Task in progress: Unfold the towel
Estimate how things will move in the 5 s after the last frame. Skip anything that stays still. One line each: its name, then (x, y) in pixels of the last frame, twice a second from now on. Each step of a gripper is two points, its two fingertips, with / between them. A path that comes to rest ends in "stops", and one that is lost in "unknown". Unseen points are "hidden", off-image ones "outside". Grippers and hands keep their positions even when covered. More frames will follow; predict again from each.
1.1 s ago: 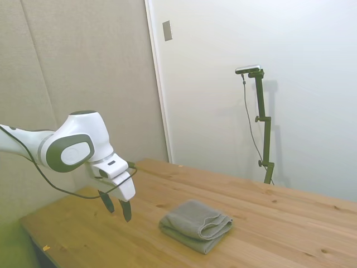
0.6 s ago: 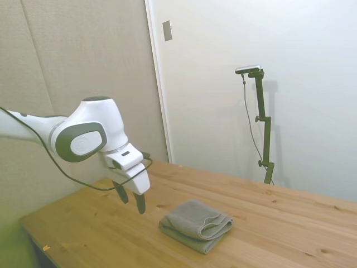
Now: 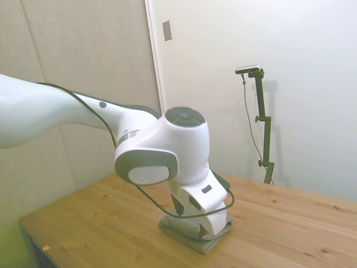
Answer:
grey towel: (196, 225) (196, 225) (196, 225) (196, 225) (196, 225) (196, 225) (195, 225) (190, 220) (184, 214) (180, 215) (180, 219)
gripper: (201, 232)/(181, 212) (208, 242)/(188, 219) (215, 243)/(197, 220) (205, 240)/(188, 219) (205, 239)/(190, 220) (202, 235)/(194, 225) (198, 227)/(197, 226) (174, 185)/(174, 185) (153, 177)/(153, 177) (141, 184)/(141, 184) (139, 186)/(136, 185)

